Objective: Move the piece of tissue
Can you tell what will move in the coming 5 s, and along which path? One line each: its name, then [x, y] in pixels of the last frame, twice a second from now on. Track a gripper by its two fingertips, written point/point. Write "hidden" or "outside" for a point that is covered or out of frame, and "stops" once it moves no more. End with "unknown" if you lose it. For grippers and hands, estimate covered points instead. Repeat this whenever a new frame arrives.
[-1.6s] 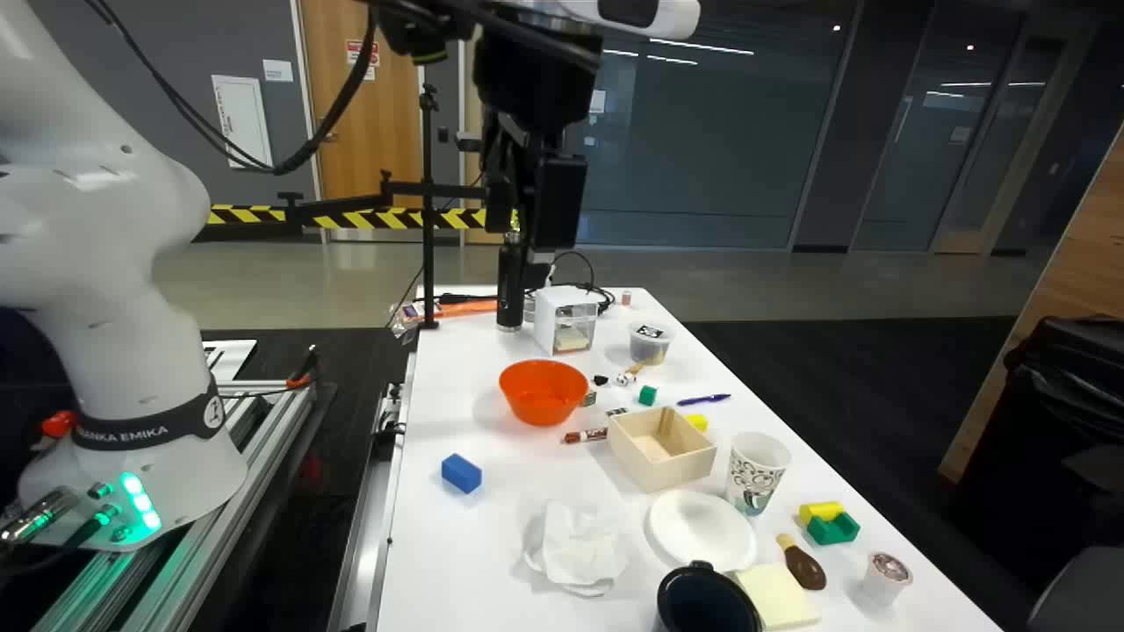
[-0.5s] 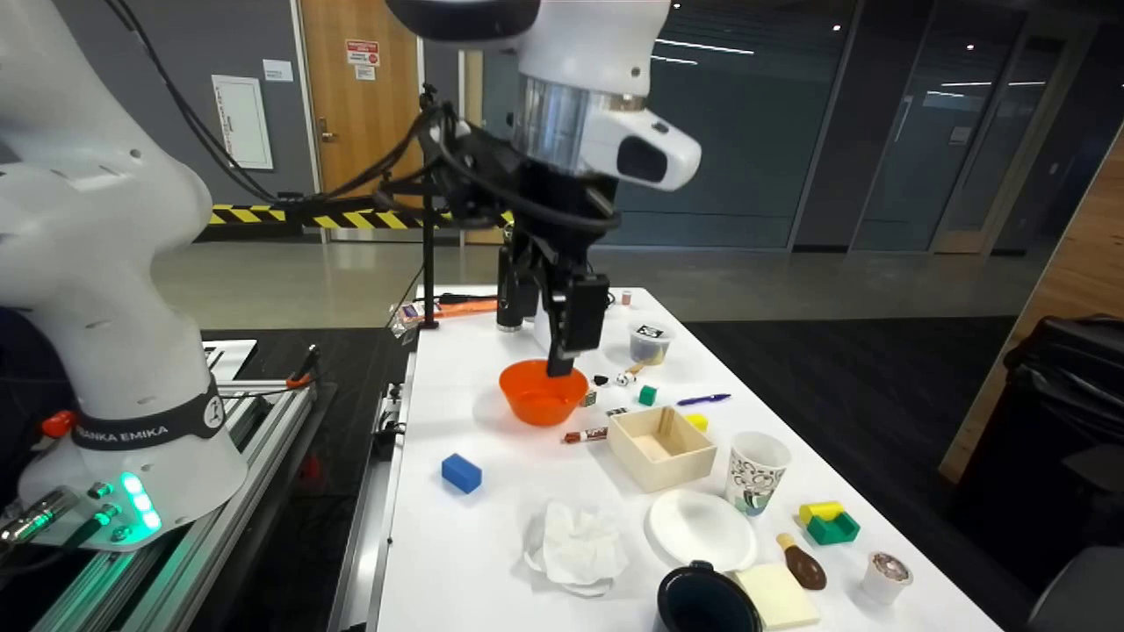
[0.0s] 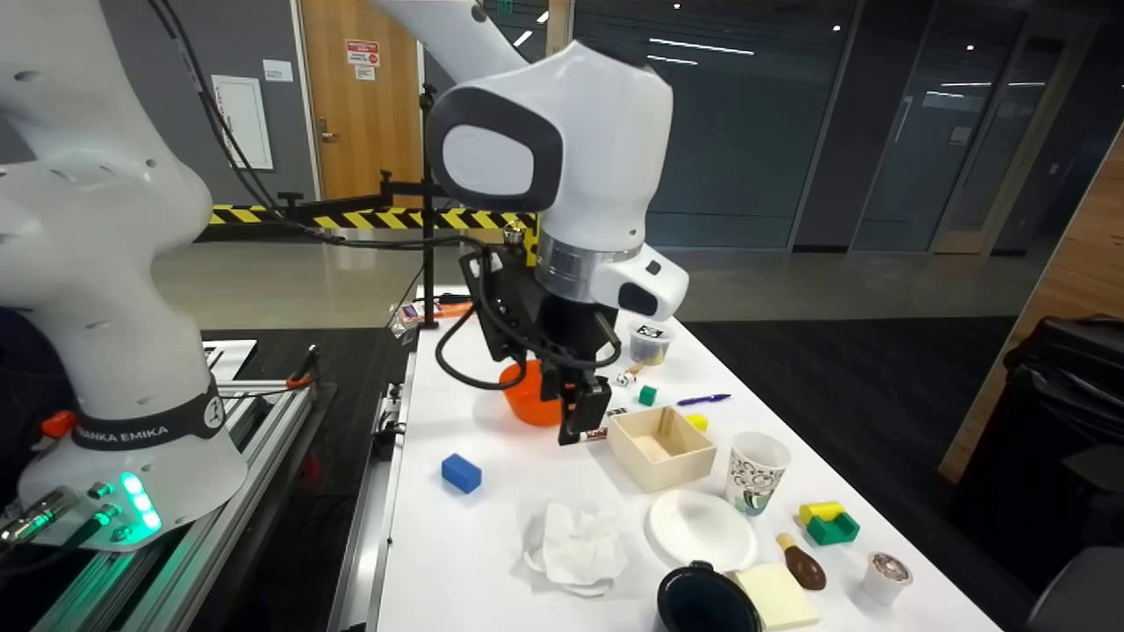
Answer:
white tissue: [576, 548] [576, 548] [576, 548] [576, 548] [576, 548] [576, 548] [575, 549] [574, 549] [574, 553] [574, 573] [567, 585]
gripper: [567, 443]/[549, 402] [572, 461]/[567, 450] [568, 480]/[568, 479] [562, 494]/[562, 494] [556, 502]/[556, 502] [563, 510]/[562, 509] [565, 523]/[565, 523] [576, 536]/[576, 536] [574, 556]/[571, 544] [576, 572]/[565, 529] [562, 608]/[548, 548]

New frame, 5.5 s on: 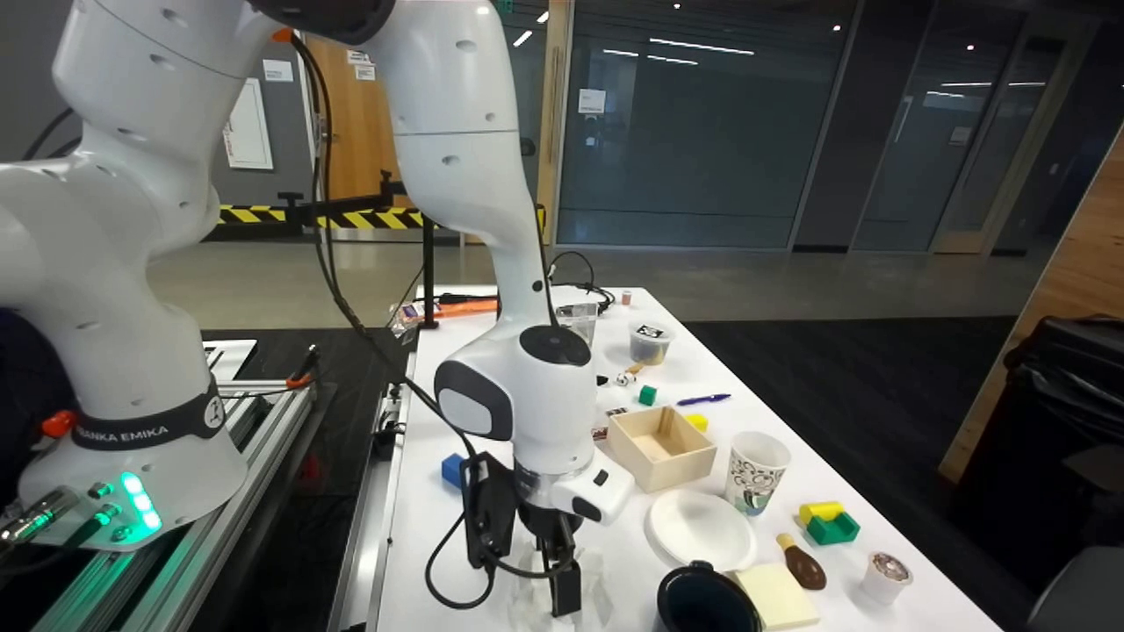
gripper: [561, 611]/[545, 553] [549, 551]/[541, 525] [567, 496]/[567, 496] [589, 495]/[589, 494] [587, 530]/[587, 529] [576, 538]/[576, 538] [570, 553]/[569, 553] [570, 569]/[570, 568] [569, 589]/[565, 575] [573, 604]/[560, 556] [573, 610]/[556, 548]

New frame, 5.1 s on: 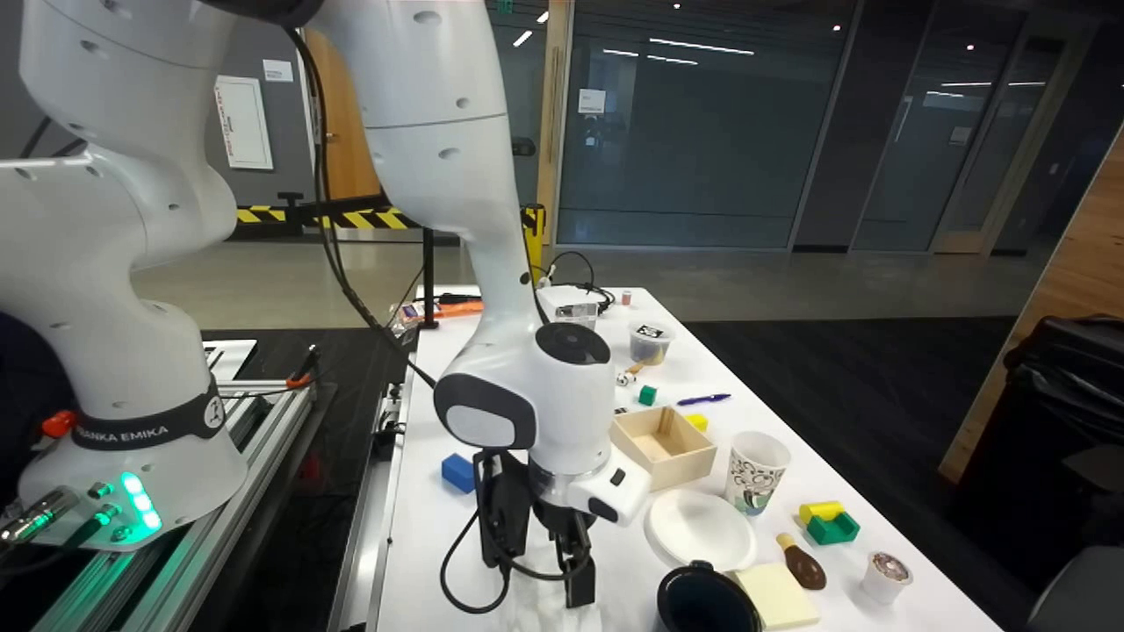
gripper: [574, 603]/[557, 541] [598, 562]/[582, 504] [620, 573]/[611, 532] [600, 585]/[599, 577] [581, 594]/[581, 593] [558, 602]/[558, 602] [552, 592]/[552, 592] [552, 608]/[550, 592] [550, 630]/[544, 578] outside/[540, 573] [567, 625]/[557, 557]

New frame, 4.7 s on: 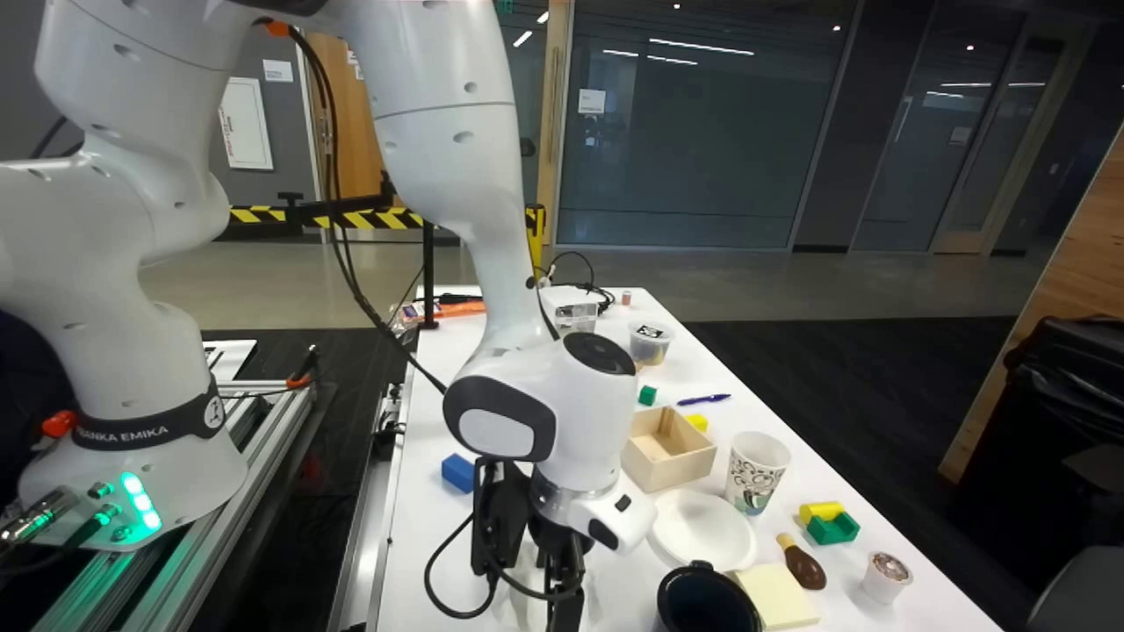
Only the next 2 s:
gripper: outside/[545, 569] [573, 610]/[563, 542] [562, 549]/[552, 487] [581, 477]/[562, 424] [598, 459]/[574, 410]

